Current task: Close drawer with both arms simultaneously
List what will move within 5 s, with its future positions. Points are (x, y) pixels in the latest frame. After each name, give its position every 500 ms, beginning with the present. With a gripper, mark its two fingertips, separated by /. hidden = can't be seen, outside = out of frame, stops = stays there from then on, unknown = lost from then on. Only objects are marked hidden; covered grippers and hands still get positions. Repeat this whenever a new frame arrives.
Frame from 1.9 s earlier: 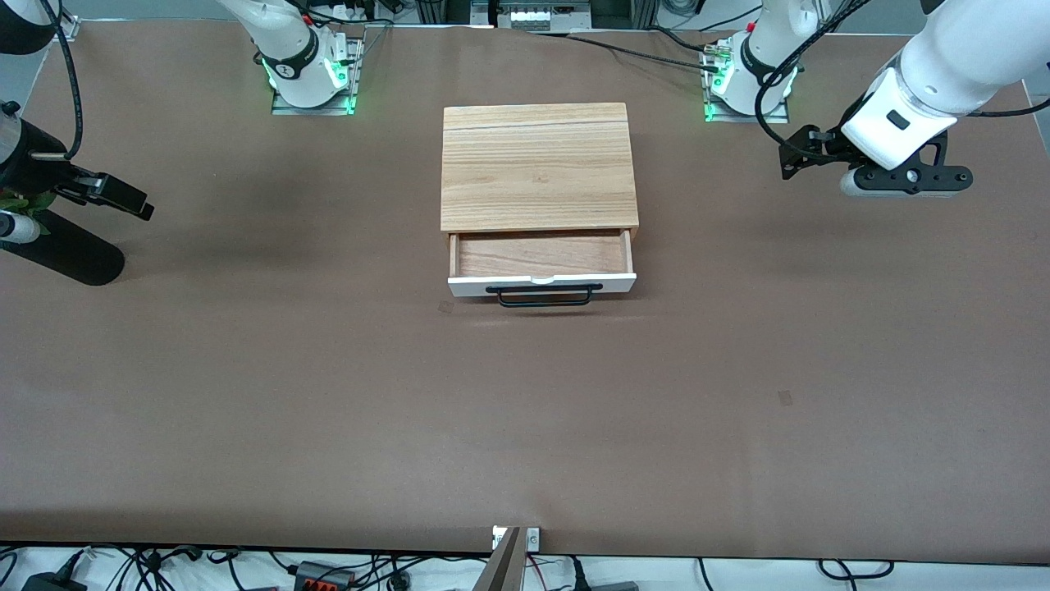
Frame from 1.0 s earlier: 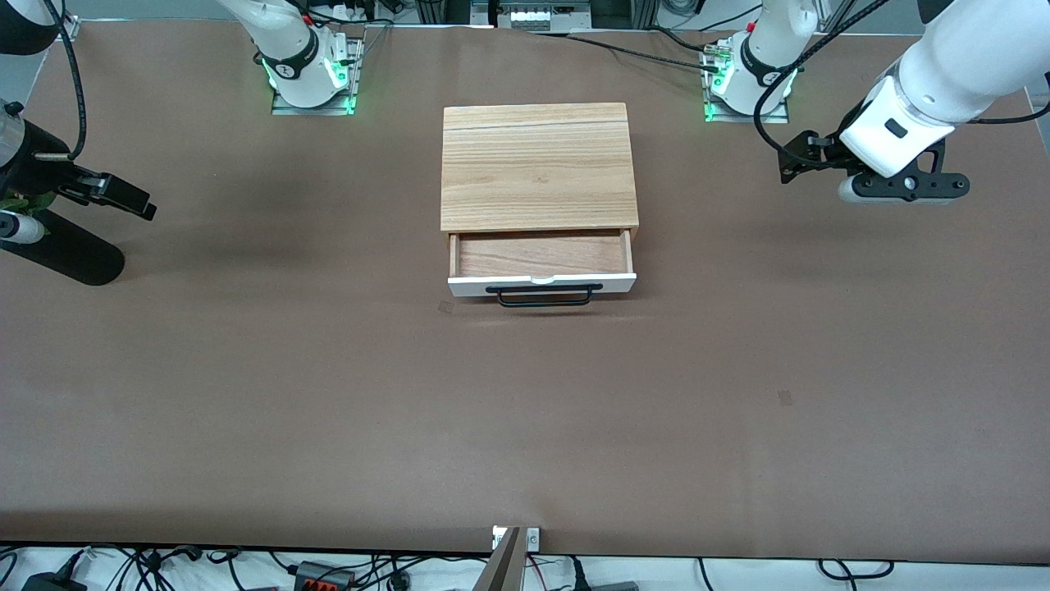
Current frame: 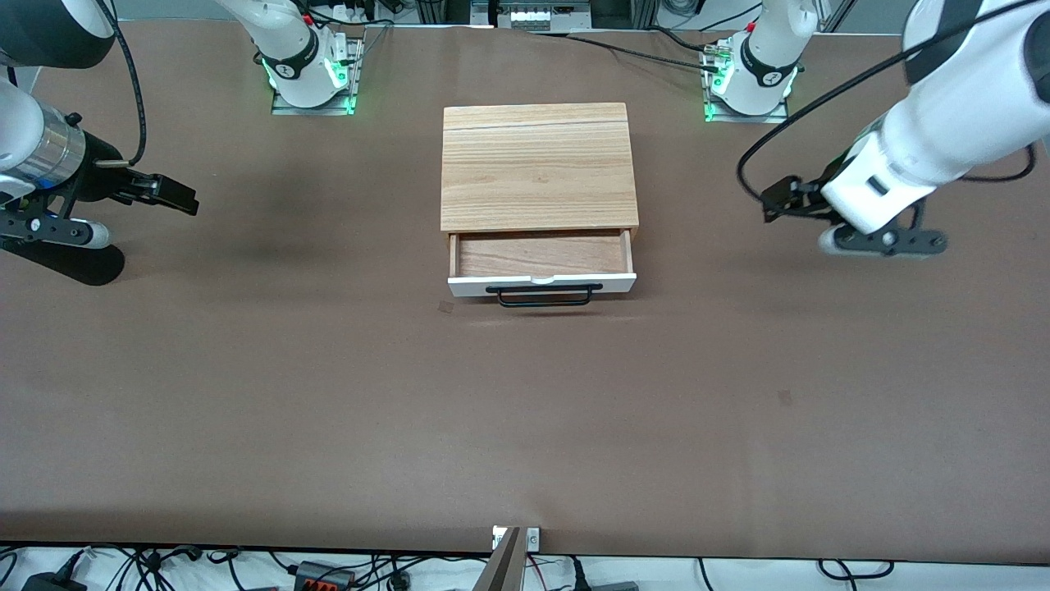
robot's left gripper: (766, 217)/(827, 220) (692, 249)/(748, 258) (669, 279)/(720, 287) (640, 303)/(688, 310) (629, 307)/(676, 315) (620, 304)/(666, 312) (619, 297)/(665, 305) (616, 288)/(661, 297) (612, 282)/(657, 291) (611, 274)/(656, 284) (606, 261)/(651, 272)
robot's right gripper: (135, 202)/(194, 211) (173, 221)/(230, 226) (286, 299)/(336, 297) (368, 338)/(413, 335) (425, 332)/(469, 325) (443, 323)/(487, 314) (448, 319)/(492, 310) (448, 315)/(492, 306) (448, 311)/(491, 302) (446, 299)/(489, 290) (439, 283)/(482, 274)

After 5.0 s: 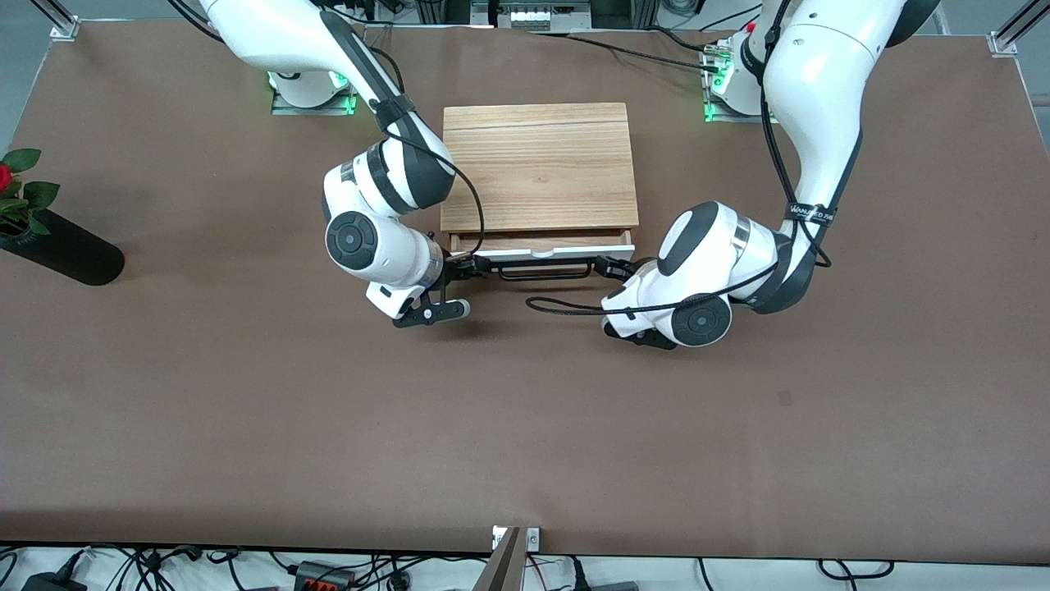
robot's left gripper: (607, 262)/(651, 273) (604, 249)/(648, 260) (605, 243)/(648, 254) (606, 244)/(649, 255) (627, 270)/(673, 279) (633, 275)/(679, 283) (650, 278)/(698, 286) (683, 279)/(735, 286) (722, 268)/(780, 264) (769, 240)/(833, 232) (781, 226)/(846, 221)
robot's right gripper: (440, 285)/(482, 276) (437, 272)/(479, 264) (433, 261)/(475, 252) (432, 258)/(474, 252) (431, 256)/(474, 251) (421, 249)/(464, 246) (366, 269)/(415, 265) (236, 256)/(295, 261) (160, 233)/(226, 244) (132, 236)/(194, 246) (108, 223)/(166, 230)

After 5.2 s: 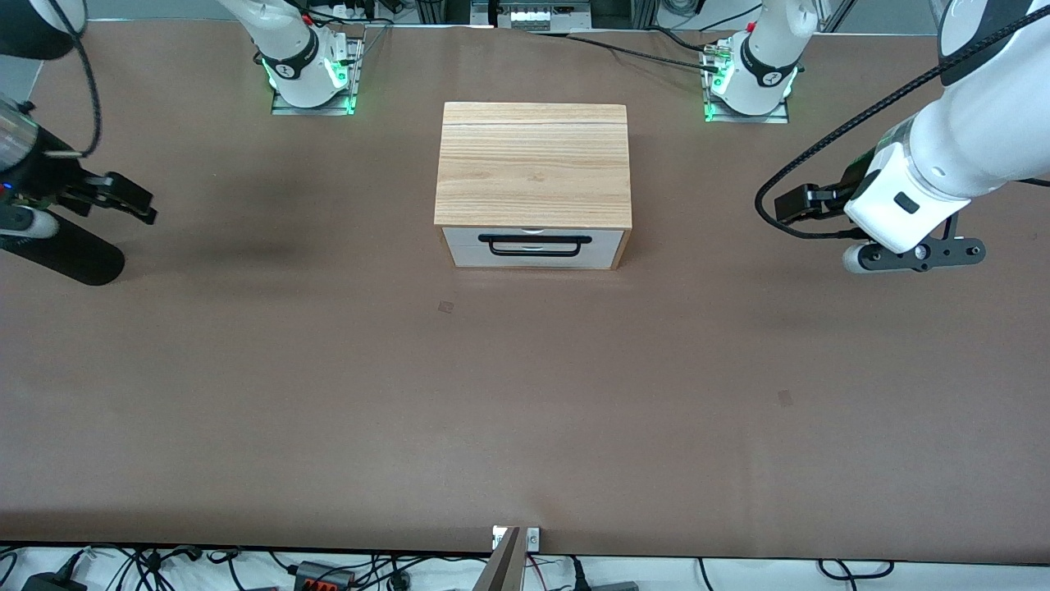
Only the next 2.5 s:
robot's left gripper: (781, 220)/(846, 216) (781, 207)/(847, 204) (782, 203)/(848, 200) (795, 197)/(862, 204) (804, 187)/(869, 197) (805, 184)/(869, 196)
robot's right gripper: (90, 213)/(150, 220) (75, 196)/(135, 205) (79, 194)/(139, 202) stops

